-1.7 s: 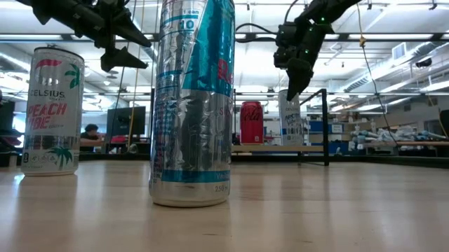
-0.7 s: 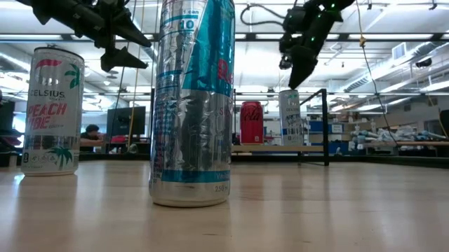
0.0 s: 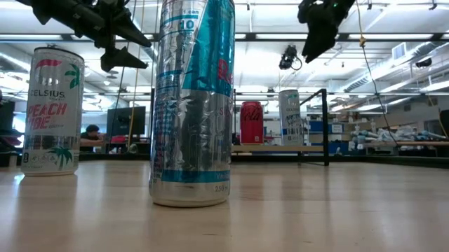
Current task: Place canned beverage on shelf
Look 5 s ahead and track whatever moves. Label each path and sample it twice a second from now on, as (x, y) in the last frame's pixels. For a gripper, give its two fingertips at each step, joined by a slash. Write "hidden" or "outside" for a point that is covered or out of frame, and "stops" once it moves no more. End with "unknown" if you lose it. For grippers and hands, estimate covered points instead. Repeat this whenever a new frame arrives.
white Celsius Arctic Vibe can: hidden hidden hidden hidden hidden hidden hidden hidden hidden (380, 63) (321, 64)
robot's right gripper: (302, 54)/(305, 62) (327, 32)/(325, 51) outside/(356, 25) outside/(394, 2) outside outside outside outside outside (427, 26)/(388, 43) (324, 39)/(311, 48)

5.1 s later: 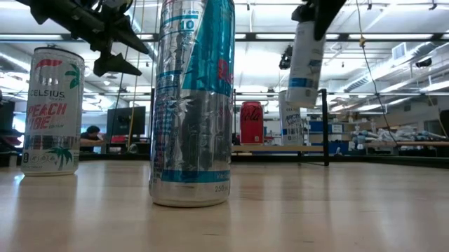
white Celsius Arctic Vibe can: (306, 64) (293, 76) (294, 92) (297, 102) (297, 106) (295, 107) (298, 109) (297, 113) (296, 113) stops
robot's right gripper: (316, 41)/(306, 49) (299, 58)/(296, 63) (295, 74)/(294, 80) (297, 84)/(297, 90) (297, 85)/(297, 91) (296, 87)/(297, 92) (298, 90)/(300, 94) (299, 95)/(300, 99) (296, 94)/(298, 99) (294, 93)/(296, 99) (297, 87)/(298, 94)

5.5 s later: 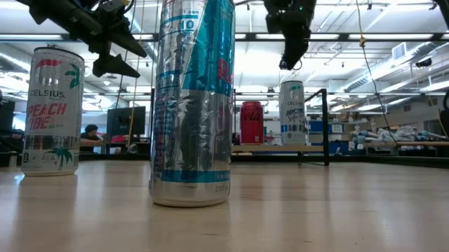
robot's left gripper: (139, 75)/(146, 55) (144, 68)/(148, 49) (149, 58)/(148, 37) (150, 29)/(141, 0) outside outside (87, 11)/outside (27, 18)/outside (2, 14)/outside outside outside
robot's right gripper: (286, 61)/(288, 69) (280, 44)/(280, 56) (259, 29)/(264, 38) (257, 13)/(263, 28) (256, 10)/(264, 26) (256, 11)/(264, 26) (266, 32)/(270, 43) stops

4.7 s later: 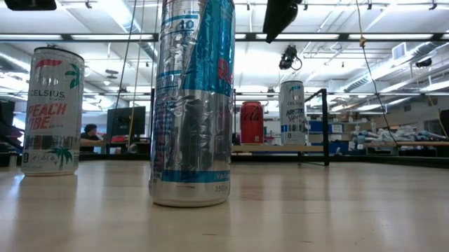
robot's left gripper: outside (41, 2)/outside (47, 1)/outside (39, 9)/outside (20, 17)/outside (32, 11)/outside (73, 20)/outside (40, 18)/outside outside outside outside

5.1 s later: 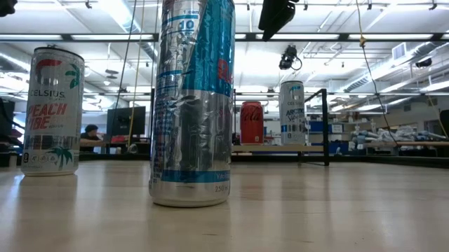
red soda can: hidden hidden hidden hidden hidden (54, 33) (161, 18) hidden hidden hidden hidden
robot's left gripper: outside outside outside outside outside (78, 19)/outside (168, 31)/(160, 8) (182, 51)/(180, 41) (190, 68)/(189, 62) (192, 92)/(189, 88) (188, 103)/(185, 99)
robot's right gripper: (262, 30)/(265, 42) (262, 30)/(265, 42) (261, 30)/(265, 42) (261, 30)/(265, 42) (260, 29)/(264, 41) (260, 31)/(264, 42) (260, 34)/(265, 42) (257, 36)/(267, 42) (258, 34)/(272, 40) (270, 39)/(285, 42) (270, 37)/(284, 41)

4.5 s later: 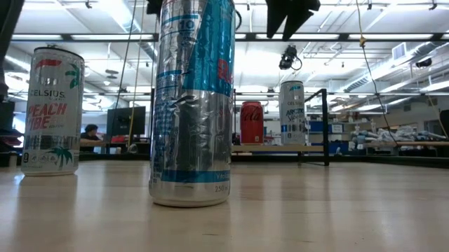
robot's left gripper: (192, 92)/(189, 88) (188, 103)/(185, 99) (181, 105)/(178, 101) (181, 106)/(178, 101) (181, 106)/(178, 101) (182, 105)/(179, 100) (188, 95)/(185, 91) (181, 57)/(177, 45) (174, 36)/(170, 21) (173, 35)/(169, 21) (162, 20)/(158, 6)
robot's right gripper: (270, 39)/(285, 42) (270, 37)/(284, 41) (269, 35)/(283, 40) (268, 35)/(282, 40) (268, 35)/(282, 40) (268, 35)/(282, 39) (262, 31)/(275, 38) (246, 23)/(260, 33) (217, 37)/(231, 47) (192, 68)/(204, 72) (179, 86)/(193, 88)

